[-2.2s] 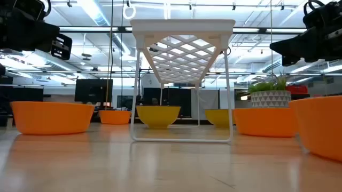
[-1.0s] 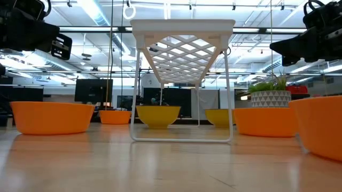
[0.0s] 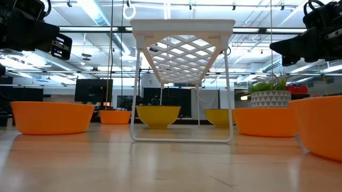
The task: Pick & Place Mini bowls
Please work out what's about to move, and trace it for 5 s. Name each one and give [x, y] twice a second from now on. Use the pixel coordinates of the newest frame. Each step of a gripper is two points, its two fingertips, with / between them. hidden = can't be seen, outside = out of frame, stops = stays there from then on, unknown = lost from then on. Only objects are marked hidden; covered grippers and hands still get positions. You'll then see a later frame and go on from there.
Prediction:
robot's right gripper: [271, 46]/[270, 46] [271, 46]/[270, 46] [271, 44]/[270, 44] [274, 18]/[273, 19] outside outside outside outside outside outside outside

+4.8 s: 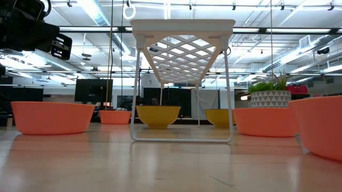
robot's right gripper: outside outside outside outside outside outside [237, 9]/[237, 9] [234, 34]/[234, 34] [236, 64]/[236, 64] [232, 71]/[232, 71] [234, 74]/[234, 73]

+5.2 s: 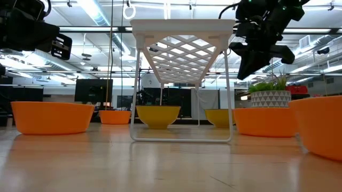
yellow bowl: [223, 118] [223, 118] [223, 118] [223, 118] [223, 118] [224, 118] [227, 117] [230, 117] [234, 101] [234, 78] [232, 54]
robot's right gripper: [239, 79]/[238, 78] [243, 89]/[238, 87] [242, 104]/[233, 100] [240, 114]/[231, 110] [239, 116]/[233, 113] [237, 115]/[235, 114] [237, 114]/[237, 114] [241, 113]/[241, 113] [244, 98]/[244, 98] [244, 73]/[244, 73] [244, 44]/[244, 44]

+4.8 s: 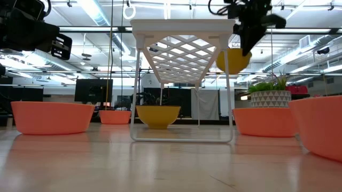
yellow bowl: [234, 61] [231, 43] [221, 28] [209, 26] [194, 38] [184, 48] [181, 53] [181, 55] stops
robot's right gripper: [242, 55]/[242, 55] [243, 33]/[243, 33] [236, 24]/[236, 24] [228, 24]/[228, 24] [210, 34]/[210, 34] [199, 48]/[199, 48] [197, 54]/[197, 54] [197, 56]/[197, 56] [196, 59]/[195, 59] [198, 60]/[193, 59] [203, 41]/[198, 40]

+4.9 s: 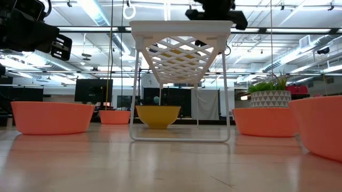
robot's right gripper: [201, 46]/[197, 44] [214, 23]/[209, 23] [232, 16]/[227, 17] [244, 16]/[240, 20] [274, 31]/[269, 36] [283, 45]/[281, 52] [282, 71]/[288, 77] [277, 91]/[287, 96] [279, 106]/[290, 111] [276, 112]/[287, 115] [276, 115]/[282, 117]

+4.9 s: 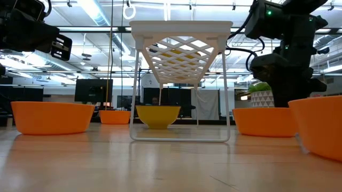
orange bowl: [267, 122] [269, 122] [267, 91] [266, 59] [264, 28] [244, 13] [223, 1] [205, 6] [188, 13] [179, 25] [183, 33]
robot's right gripper: [275, 115]/[282, 117] [279, 116]/[279, 116] [278, 105]/[278, 105] [277, 78]/[277, 78] [268, 41]/[268, 41] [252, 15]/[252, 15] [233, 6]/[233, 6] [218, 9]/[218, 9] [205, 22]/[205, 22] [199, 33]/[199, 33] [204, 40]/[204, 40]

